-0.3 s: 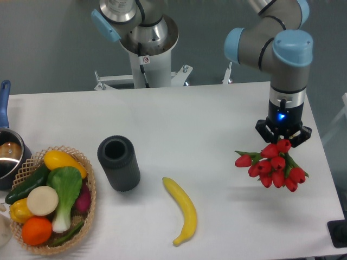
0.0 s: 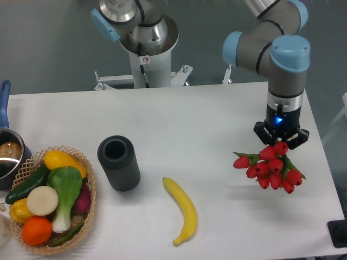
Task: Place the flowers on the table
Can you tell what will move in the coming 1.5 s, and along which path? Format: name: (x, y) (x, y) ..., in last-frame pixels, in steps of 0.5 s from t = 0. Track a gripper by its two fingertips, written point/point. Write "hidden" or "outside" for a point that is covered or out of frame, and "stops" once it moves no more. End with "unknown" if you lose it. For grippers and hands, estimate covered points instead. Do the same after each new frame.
red tulip bouquet: (272, 164) (259, 167) (245, 175) (237, 179)
robot gripper: (277, 150)/(286, 152) (262, 158)/(272, 160) (242, 163)/(263, 170) (230, 166)/(258, 175)

